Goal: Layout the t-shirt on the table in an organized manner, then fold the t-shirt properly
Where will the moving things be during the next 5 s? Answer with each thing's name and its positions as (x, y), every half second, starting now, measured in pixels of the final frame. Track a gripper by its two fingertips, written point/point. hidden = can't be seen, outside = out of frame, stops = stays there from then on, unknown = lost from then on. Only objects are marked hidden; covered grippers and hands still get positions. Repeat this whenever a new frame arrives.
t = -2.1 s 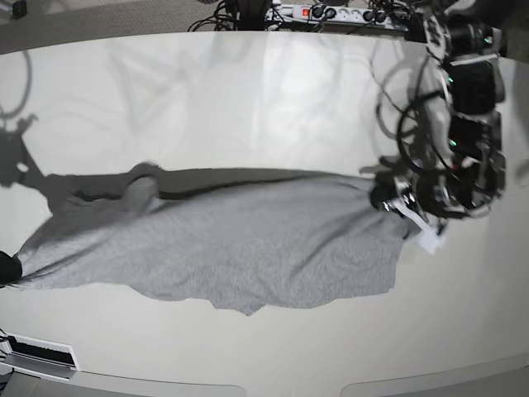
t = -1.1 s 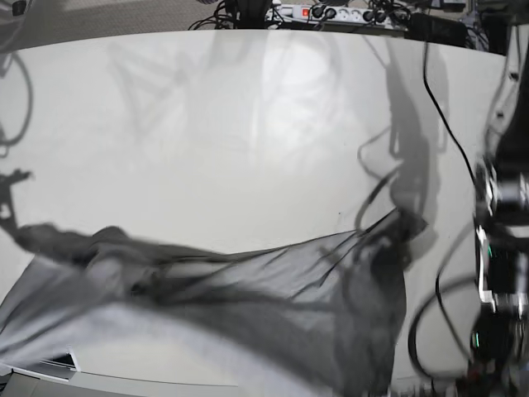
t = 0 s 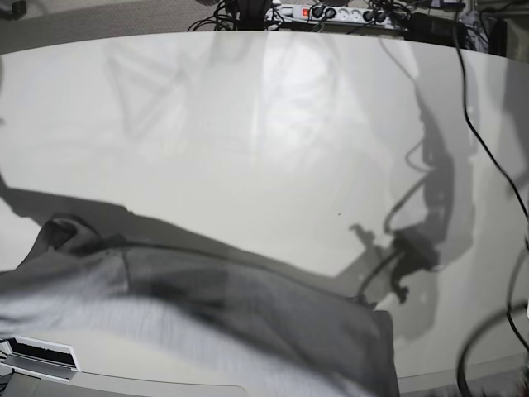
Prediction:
grey t-shirt: (219, 321) (225, 252) (227, 211) (227, 205) (233, 178) (235, 168) (235, 189) (231, 194) stops
robot's left gripper: outside (362, 197)/(361, 196) (396, 169)/(396, 168) (406, 154)/(406, 153) (421, 93)/(421, 92) (429, 97)/(429, 96) (411, 155)/(411, 154) (412, 196)/(406, 189) (436, 253)/(415, 234) (422, 261)/(399, 251) (444, 261)/(424, 270)
robot's right gripper: outside (44, 212)/(43, 214) (46, 151)/(44, 152) (27, 162)/(25, 164) (31, 115)/(30, 117) (28, 105)/(27, 108) (42, 143)/(40, 145) (48, 172)/(45, 174) (44, 212)/(18, 232) (56, 230)/(30, 244) (61, 221)/(35, 232)

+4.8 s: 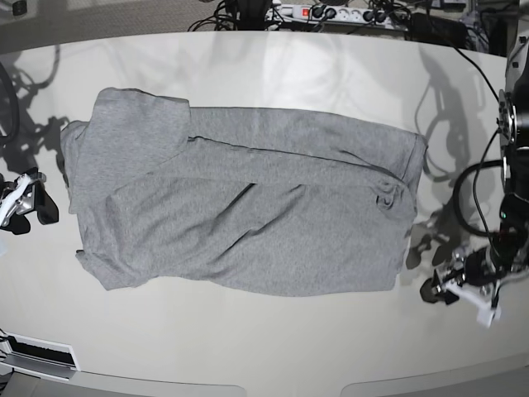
grey t-shirt: (234, 196) (234, 196) (234, 196) (234, 196) (234, 196) (234, 196) (234, 196) (234, 196) (235, 196) (232, 190) (238, 174)
robot's left gripper: (450, 281)/(429, 289) (447, 234)/(426, 242) (400, 235)/(381, 241) (402, 234)/(401, 234) stops
robot's right gripper: (60, 221)/(35, 232) (60, 216)/(35, 227) (60, 215)/(35, 226) (82, 253)/(58, 249) (89, 282)/(73, 266) (121, 270)/(101, 255) (121, 259)/(121, 259) (125, 237)/(105, 228) (115, 237)/(113, 237) (108, 204)/(106, 205) (112, 152)/(110, 153)

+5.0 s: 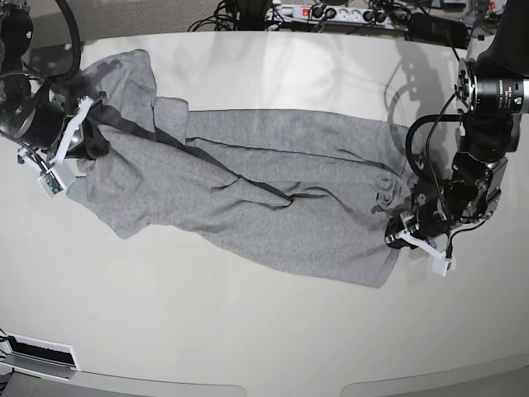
grey t-shirt: (238, 174) (238, 174) (240, 174) (237, 176) (236, 186) (238, 202) (240, 211) stops
robot's left gripper: (400, 231)/(399, 231) (400, 230)/(399, 230) (400, 229)/(399, 230) (400, 229)/(399, 230) (401, 230)/(400, 231) (431, 267)/(430, 268) (440, 267)/(423, 274) (457, 293)/(439, 301) (446, 286)/(430, 290) (449, 282)/(434, 288) (445, 254)/(430, 259)
robot's right gripper: (112, 152)/(110, 153) (109, 195)/(75, 211) (112, 203)/(95, 192) (116, 234)/(115, 234) (106, 297)/(104, 296) (107, 305)/(104, 305) (109, 329)/(99, 330) (123, 343)/(96, 347) (197, 230)/(179, 248) (206, 121)/(177, 154) (214, 133)/(178, 158)

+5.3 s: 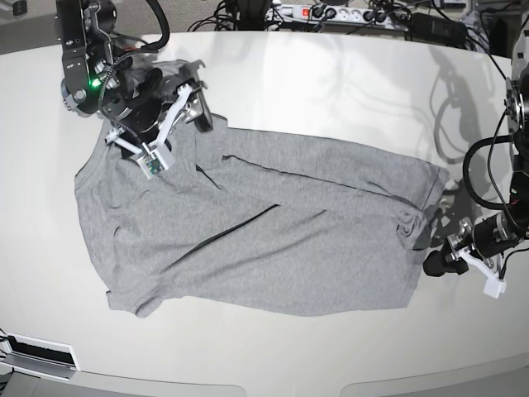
grey t-shirt: (240, 211) (240, 211) (240, 208) (241, 201) (241, 198) (241, 198) (241, 198) (241, 198) (243, 196) (244, 193) (247, 189)
robot's left gripper: (445, 258)/(430, 264) (446, 259)/(431, 264) (451, 259)/(436, 264) (477, 279)/(462, 285) (488, 273)/(477, 283) (450, 203)/(442, 213) (421, 209)/(411, 219) (418, 221)/(407, 231) (403, 226)/(402, 227) (419, 228)/(419, 229) (423, 162)/(422, 162)
robot's right gripper: (215, 130)/(180, 151) (203, 144)/(201, 145) (220, 130)/(219, 132) (189, 56)/(188, 57) (181, 65)/(167, 86) (194, 75)/(168, 111) (194, 75)/(168, 111) (194, 75)/(168, 111) (194, 76)/(167, 111) (186, 89)/(158, 124) (180, 121)/(147, 152)

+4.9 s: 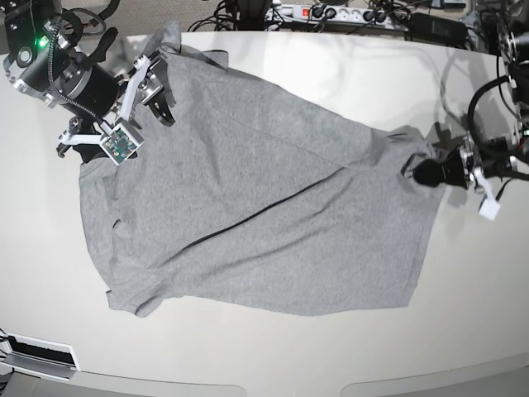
grey t-shirt: (246, 190) (254, 183) (258, 179) (258, 179) (258, 180) (258, 180) (252, 189) (250, 210) stops
robot's left gripper: (423, 170)/(422, 171) (445, 136)/(445, 136) (453, 134)/(447, 142) (498, 178)/(497, 183) (421, 179)/(421, 179) (396, 177)/(395, 177) (362, 158)/(362, 158) (359, 202)/(358, 202) (360, 208)/(360, 208) stops
robot's right gripper: (180, 120)/(148, 152) (180, 121)/(148, 152) (180, 121)/(148, 152) (180, 123)/(179, 124) (169, 116)/(168, 117) (164, 103)/(163, 103) (149, 125)/(148, 126) (126, 177)/(125, 178) (156, 129)/(155, 130) (192, 98)/(165, 118) (191, 116)/(160, 132)

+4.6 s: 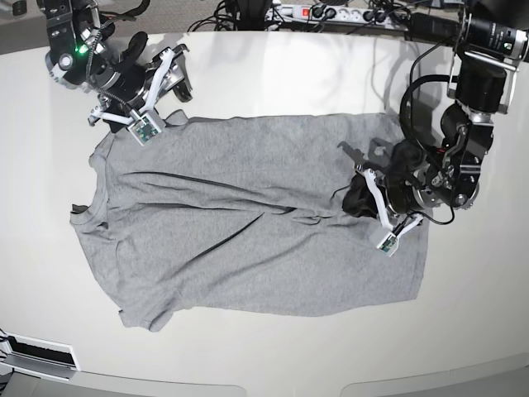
grey t-shirt: (250, 215) (248, 211) (245, 207) (243, 200) (241, 187) (242, 187) (242, 186) (242, 185) (243, 185) (243, 187) (243, 199)
robot's left gripper: (358, 207)/(358, 207) (358, 206)/(358, 206) (358, 206)/(358, 205) (358, 205)/(358, 205) (358, 206)/(357, 205) (358, 205)/(357, 205) (377, 212)/(377, 211) (383, 202)/(382, 202) (377, 188)/(377, 187) (378, 168)/(377, 168) (384, 153)/(383, 153)
robot's right gripper: (191, 100)/(160, 121) (189, 121)/(158, 136) (172, 104)/(170, 106) (184, 57)/(182, 60) (202, 16)/(200, 19) (228, 8)/(208, 34) (178, 34)/(158, 66) (173, 121)/(172, 122) (170, 121)/(169, 122) (166, 128)/(165, 128) (147, 136)/(146, 137)

